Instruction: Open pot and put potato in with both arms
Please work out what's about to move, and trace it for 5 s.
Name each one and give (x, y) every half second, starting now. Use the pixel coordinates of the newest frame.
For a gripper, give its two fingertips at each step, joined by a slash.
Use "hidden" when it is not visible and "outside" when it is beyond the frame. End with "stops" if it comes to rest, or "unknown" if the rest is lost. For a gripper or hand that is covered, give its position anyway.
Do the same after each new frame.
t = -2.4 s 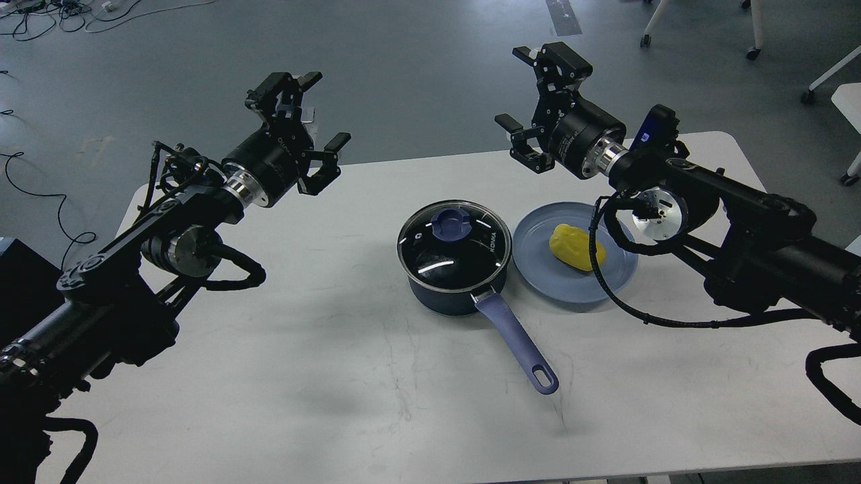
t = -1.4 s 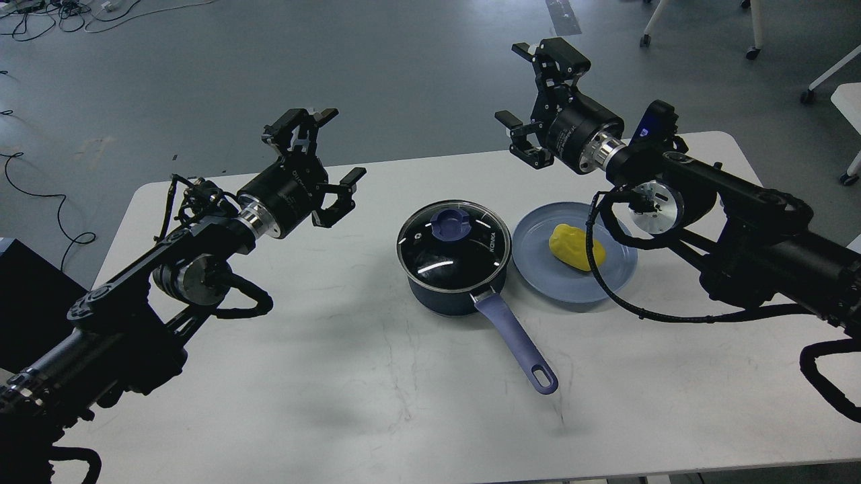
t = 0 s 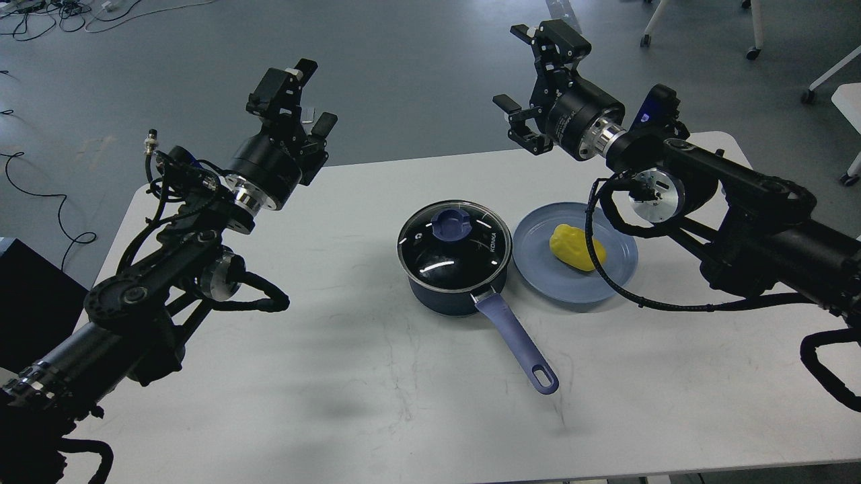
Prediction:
glass lid with blue knob: (455, 243) (455, 243) (455, 243) (455, 243) (455, 243) (456, 246) (453, 237) (442, 201) (372, 201) (297, 261) (283, 304)
robot's left gripper: (312, 67)/(338, 118) (414, 81)/(386, 95) (506, 216)/(470, 178) (497, 240)/(464, 199) (479, 239)/(450, 208) (474, 239)/(458, 221) (467, 240)/(451, 222) (464, 190)/(448, 169) (391, 183)/(374, 163) (314, 247)/(297, 230) (298, 289)/(280, 273)
robot's right gripper: (510, 28)/(492, 94) (566, 12)/(540, 78) (652, 22)/(614, 83) (684, 31)/(644, 91) (691, 33)/(650, 92) (693, 43)/(652, 102) (694, 48)/(654, 106) (692, 40)/(652, 99) (685, 43)/(645, 101) stops

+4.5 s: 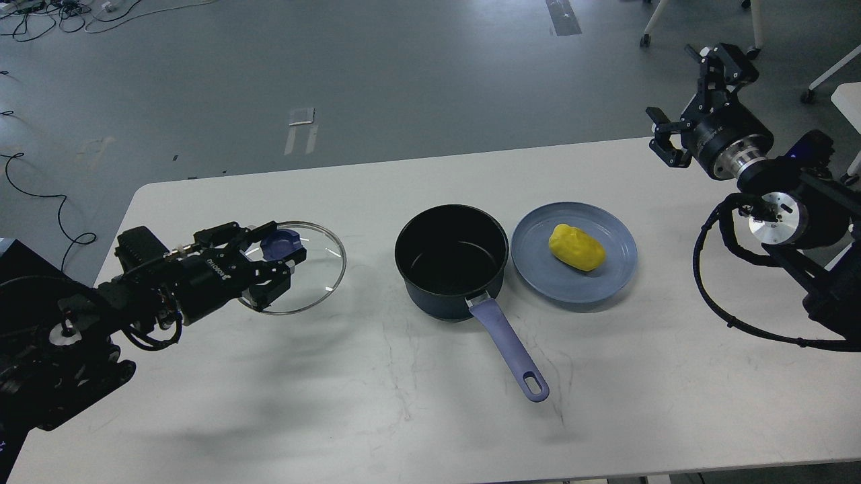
glass lid with blue knob: (291, 268) (283, 308) (295, 307) stops
robot's left gripper: (309, 252)/(292, 236) (299, 291)/(280, 275) (313, 294)/(287, 275) (323, 289)/(286, 266) (299, 161)/(260, 159) (221, 14)/(234, 70) (269, 61)/(304, 121) (253, 30)/(303, 89) (254, 41)/(304, 99) (249, 49)/(297, 105) (251, 47)/(299, 104)
robot's right gripper: (688, 44)/(649, 103) (686, 46)/(648, 104) (686, 49)/(648, 107) (688, 52)/(650, 110) (697, 34)/(658, 94) (683, 37)/(647, 97) (642, 26)/(626, 87) (573, 65)/(597, 93) (578, 185)/(612, 182) (572, 239)/(605, 214) (567, 257)/(597, 229)

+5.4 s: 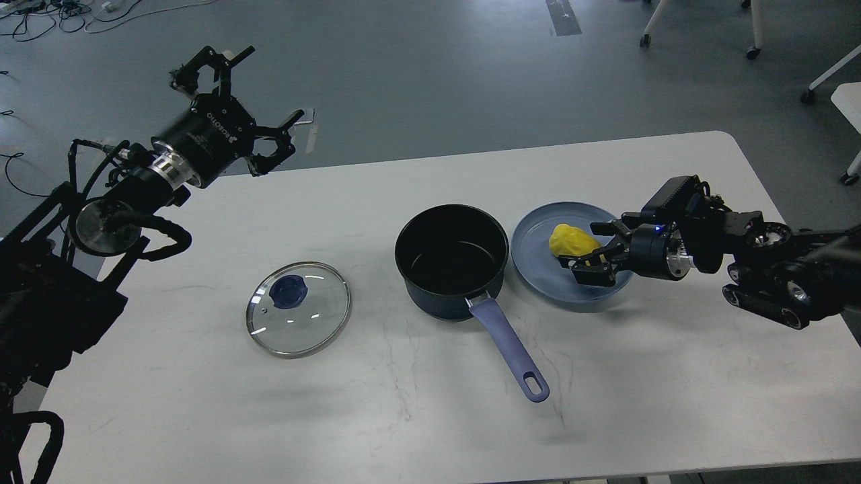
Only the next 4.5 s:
yellow potato: (576, 245) (576, 239) (575, 230) (553, 170) (485, 178) (437, 248) (427, 273) stops
robot's left gripper: (251, 48)/(299, 105) (243, 49)/(292, 106) (239, 49)/(288, 106) (238, 50)/(287, 107) (232, 53)/(281, 110) (221, 52)/(271, 109) (229, 51)/(276, 109) (263, 67)/(310, 121) (285, 85)/(330, 137) (274, 98)/(320, 147)
robot's right gripper: (563, 263)/(593, 235) (563, 256)/(571, 248) (568, 238)/(568, 238) (561, 197)/(561, 197) (454, 174)/(454, 174) (425, 246)/(447, 200) (424, 181)/(458, 148) outside/(497, 54) (536, 21)/(513, 87) (529, 53)/(505, 114)

